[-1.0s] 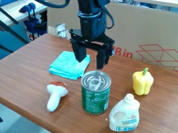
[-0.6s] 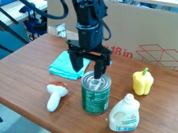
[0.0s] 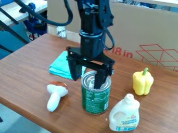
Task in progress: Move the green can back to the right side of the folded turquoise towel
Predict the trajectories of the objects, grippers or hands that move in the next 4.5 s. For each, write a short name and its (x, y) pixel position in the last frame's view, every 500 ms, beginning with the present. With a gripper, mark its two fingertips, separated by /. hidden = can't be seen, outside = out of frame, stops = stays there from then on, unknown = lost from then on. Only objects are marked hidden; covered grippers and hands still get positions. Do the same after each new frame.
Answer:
green can: (96, 92) (96, 92) (96, 92) (96, 92) (97, 91) (97, 83) (97, 72) (96, 68) (95, 67) (95, 66)
black robot gripper: (76, 81)/(97, 89) (83, 78)/(104, 86) (85, 80)/(106, 88) (87, 85)/(107, 90) (90, 86)/(110, 89) (92, 74)/(111, 77) (94, 61)/(111, 65) (93, 53)/(109, 58) (89, 49)/(105, 55) (85, 45)/(102, 52)

